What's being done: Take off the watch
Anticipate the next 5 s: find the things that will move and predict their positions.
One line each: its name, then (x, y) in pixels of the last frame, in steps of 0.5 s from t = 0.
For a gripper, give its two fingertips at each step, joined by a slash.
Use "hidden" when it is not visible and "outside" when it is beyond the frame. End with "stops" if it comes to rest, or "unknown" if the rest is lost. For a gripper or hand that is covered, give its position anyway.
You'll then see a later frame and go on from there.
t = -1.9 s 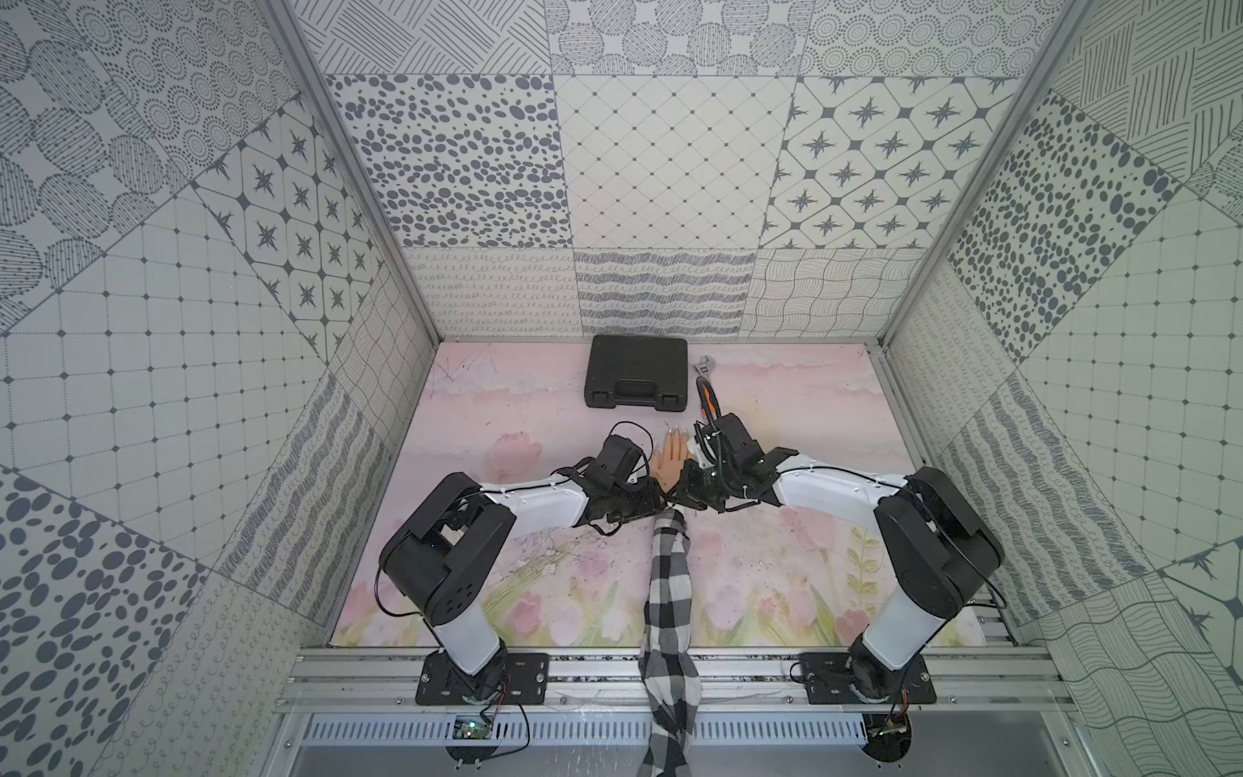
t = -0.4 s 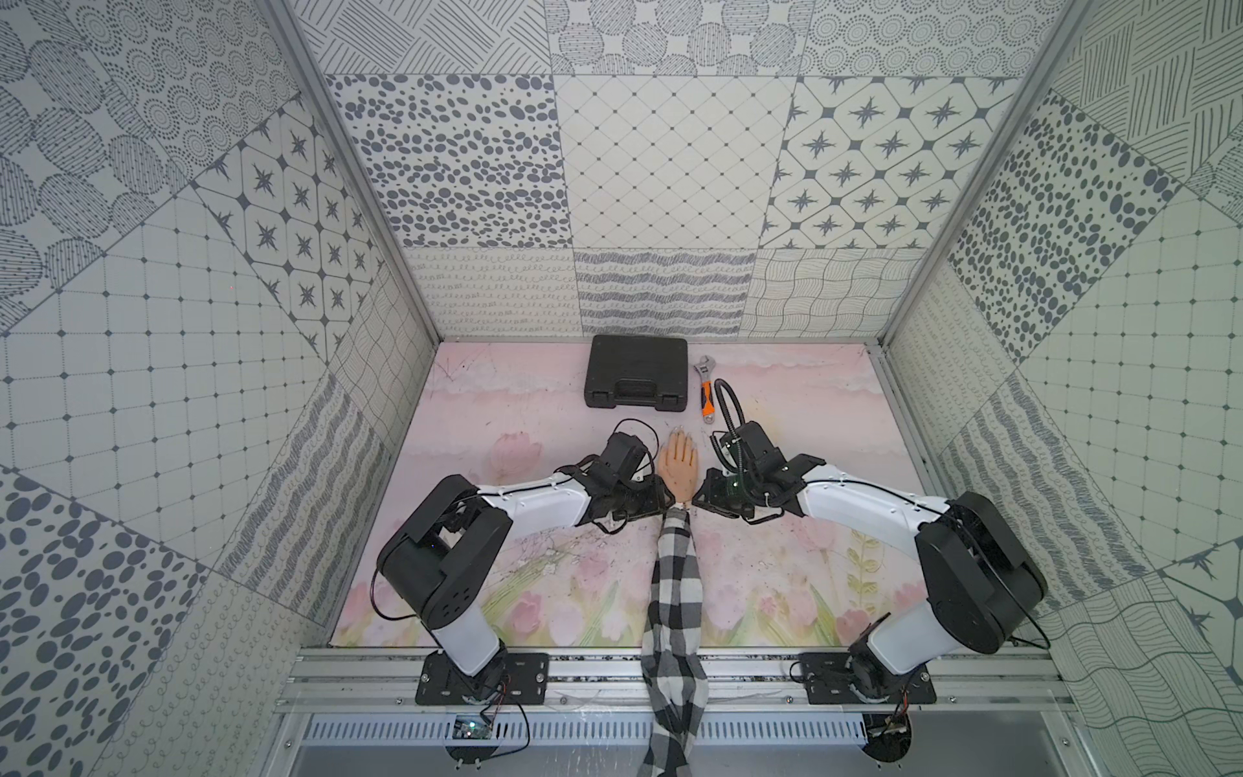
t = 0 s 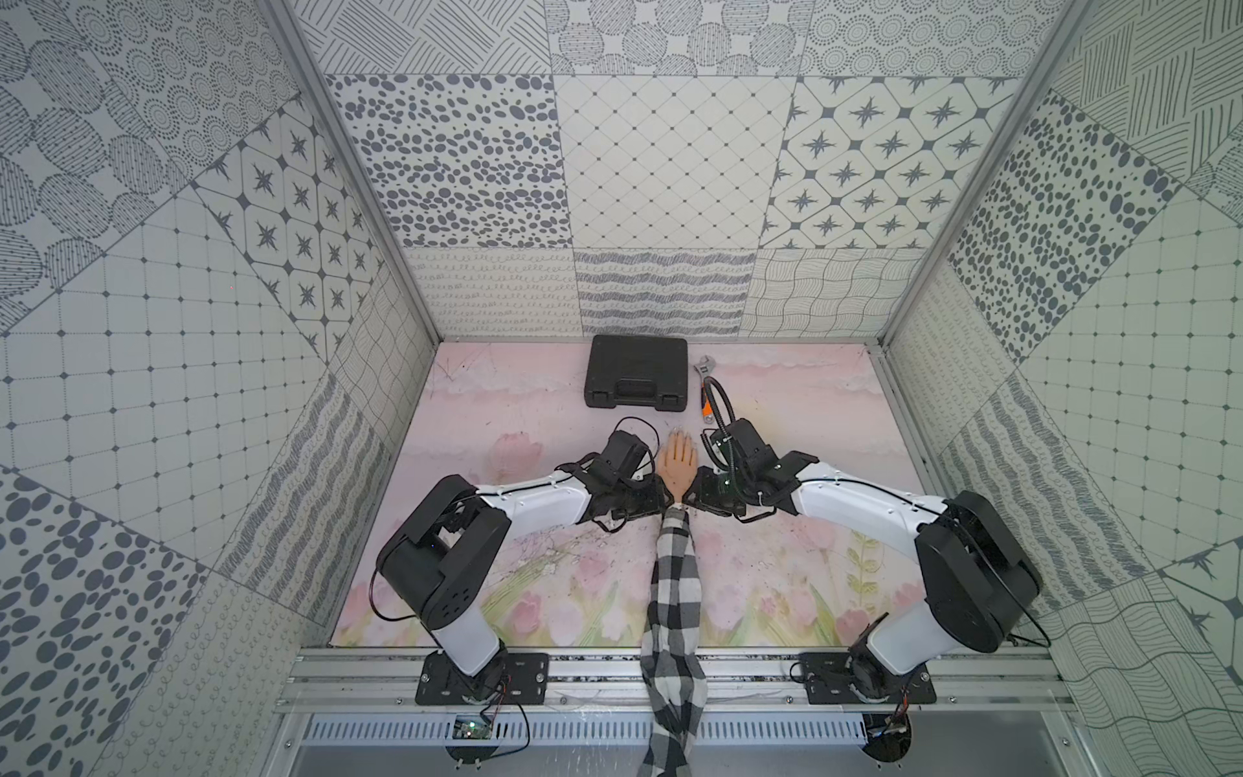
light-strapped wristwatch: (676, 505) (676, 505) (677, 505) (683, 505) (688, 506) (693, 507) (697, 509) (709, 510) (696, 506) (656, 494) (642, 497)
robot's left gripper: (655, 506)/(673, 502) (655, 508)/(674, 503) (657, 509)/(678, 505) (665, 509)/(678, 506) (679, 509)/(689, 506) (681, 509)/(690, 507) (682, 509)/(690, 507) (679, 516)/(683, 515) (658, 514)/(667, 512) (618, 505)/(637, 500) (598, 509)/(624, 501)
robot's right gripper: (682, 500)/(692, 503) (680, 502)/(682, 502) (680, 498)/(681, 499) (684, 499)/(686, 499) (705, 502)/(706, 502) (708, 504)/(709, 504) (709, 505)/(710, 506) (742, 520)/(744, 521) (714, 511)/(715, 511) (645, 481)/(646, 482) (650, 497)/(651, 497)

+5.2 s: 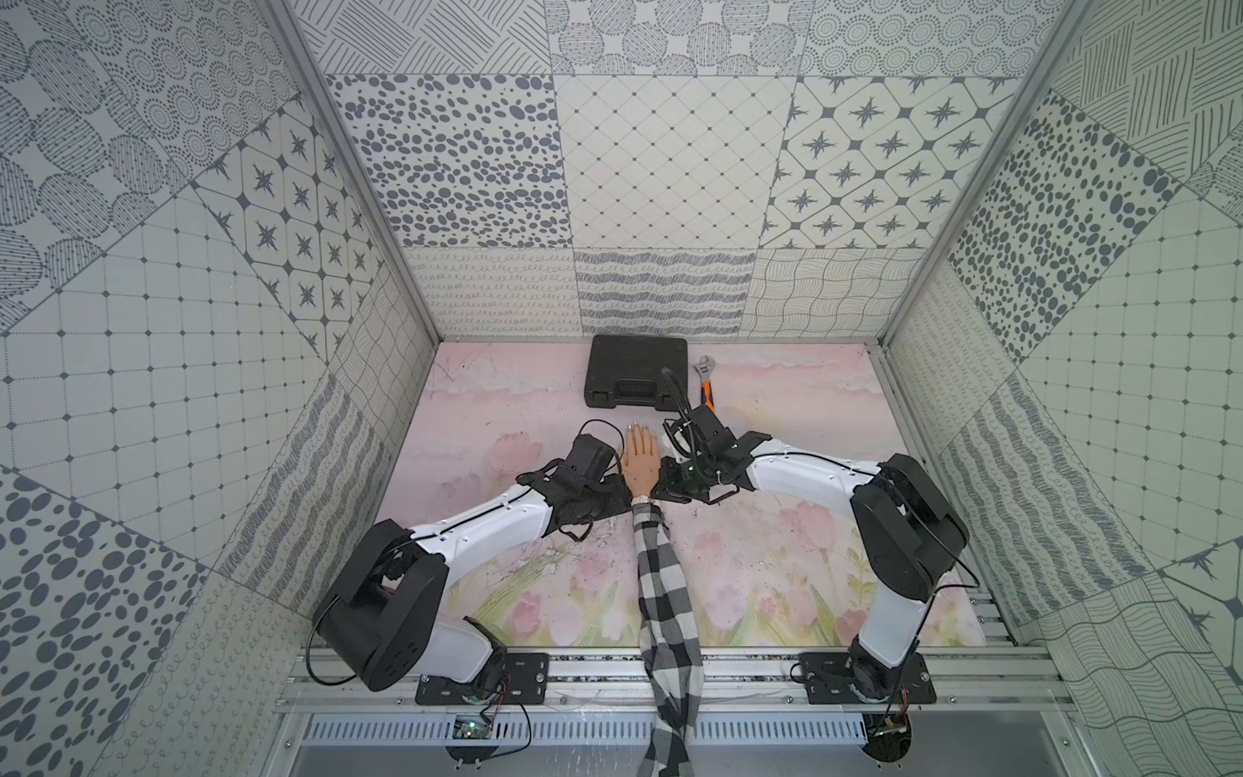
robot's left gripper: (605, 503)/(631, 496) (624, 501)/(647, 493) (641, 504)/(658, 497) (648, 505)/(662, 499) (648, 505)/(662, 499) (646, 504)/(660, 498) (635, 493)/(655, 485) (642, 496)/(662, 488) (642, 507)/(662, 500) (639, 505)/(660, 498) (632, 493)/(654, 486)
robot's right gripper: (650, 496)/(652, 497) (655, 493)/(657, 493) (668, 495)/(669, 496) (674, 498)/(675, 499) (663, 499)/(664, 499) (666, 497)/(668, 497) (667, 492)/(669, 493) (667, 493)/(668, 493) (667, 493)/(668, 493) (669, 478)/(688, 489) (671, 483)/(687, 500)

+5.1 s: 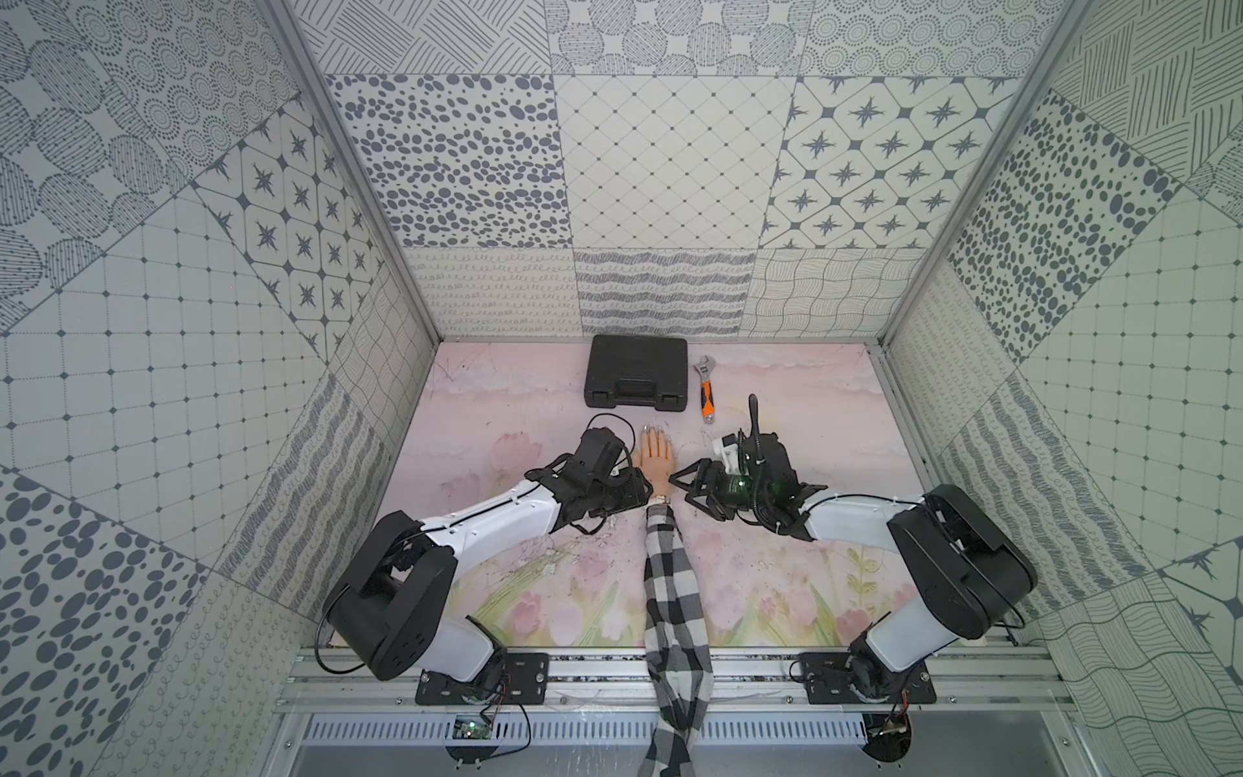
robot's left gripper: (629, 497)/(652, 489) (620, 512)/(643, 506) stops
robot's right gripper: (669, 480)/(684, 499) (652, 483)/(666, 501) (638, 477)/(650, 494) (670, 451)/(681, 468) (667, 481)/(679, 500) (652, 481)/(663, 499) (642, 478)/(652, 495) (635, 473)/(645, 490) (658, 456)/(670, 471) (663, 509)/(683, 508) (656, 512)/(673, 506)

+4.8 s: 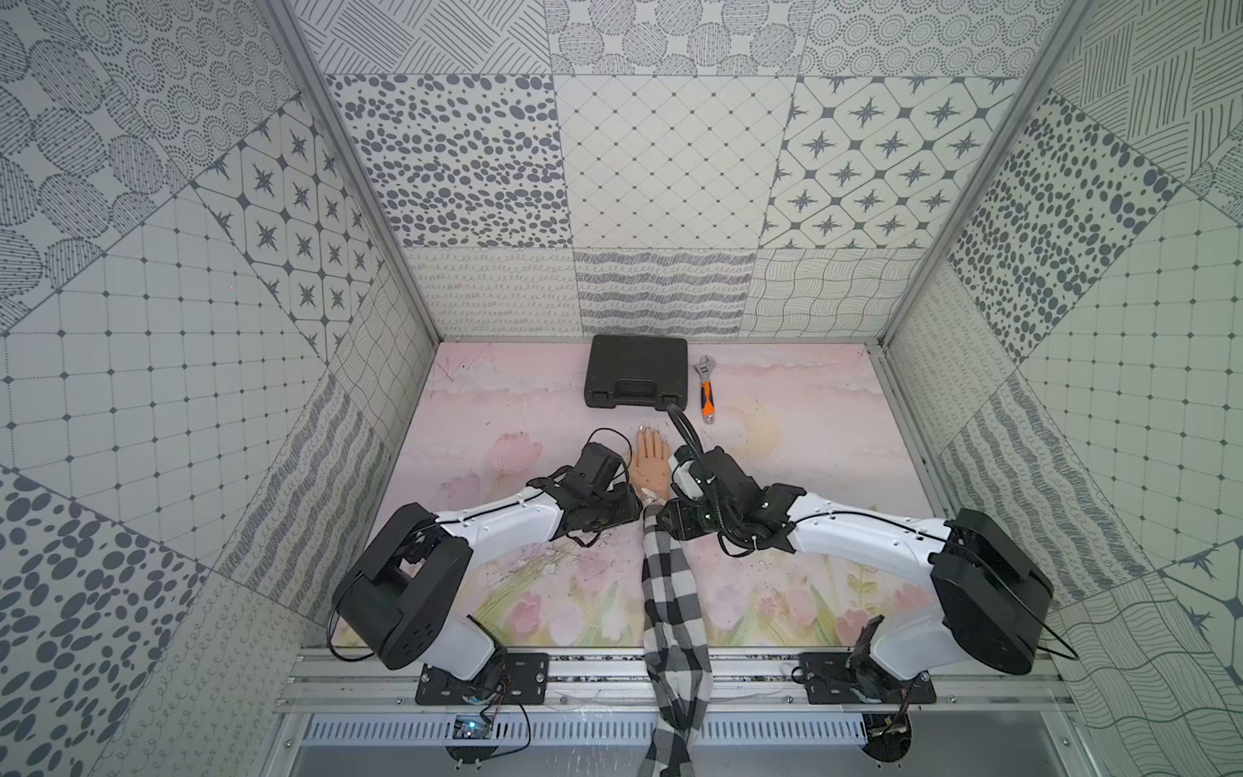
robot's left gripper: (620, 513)/(642, 507) (619, 515)/(641, 508) (619, 515)/(641, 508) (618, 512)/(640, 505) (615, 506)/(637, 499) (638, 468)/(659, 460) (655, 476)/(675, 469) (643, 495)/(660, 489) (631, 506)/(649, 500) (630, 508)/(648, 502) (633, 479)/(652, 472)
robot's right gripper: (658, 518)/(676, 513) (652, 506)/(667, 502) (659, 500)/(660, 500) (670, 496)/(671, 495) (672, 493)/(674, 493) (670, 500)/(671, 500) (668, 498)/(669, 498) (678, 493)/(679, 493) stops

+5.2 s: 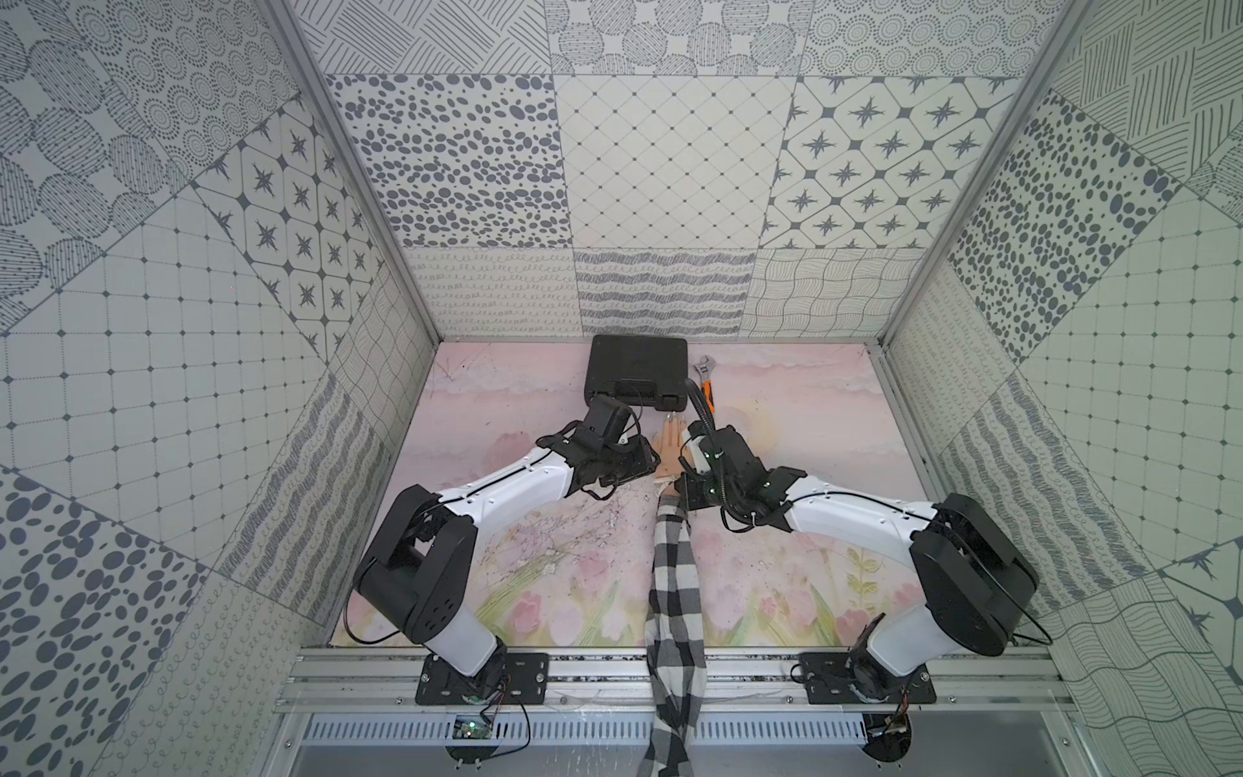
light-strapped wristwatch: (668, 482) (670, 482) (670, 484) (672, 490) (683, 498) (695, 501) (730, 505) (755, 511) stops
robot's left gripper: (641, 467)/(660, 460) (661, 467)/(679, 460) (656, 485)/(674, 482) (652, 494)/(667, 491) (621, 528)/(638, 524) (617, 510)/(640, 505) (615, 503)/(639, 497) (609, 495)/(634, 488) (571, 472)/(602, 460) (488, 465)/(537, 444) (464, 488)/(512, 476)
robot's right gripper: (674, 485)/(675, 485) (673, 487)/(674, 487) (674, 489)/(675, 489) (672, 495)/(673, 495) (694, 476)/(695, 476) (704, 462)/(705, 462) (764, 464)/(765, 464) (802, 498)/(809, 502) (827, 488)/(861, 526) (843, 444)/(891, 471) (821, 447)/(869, 459)

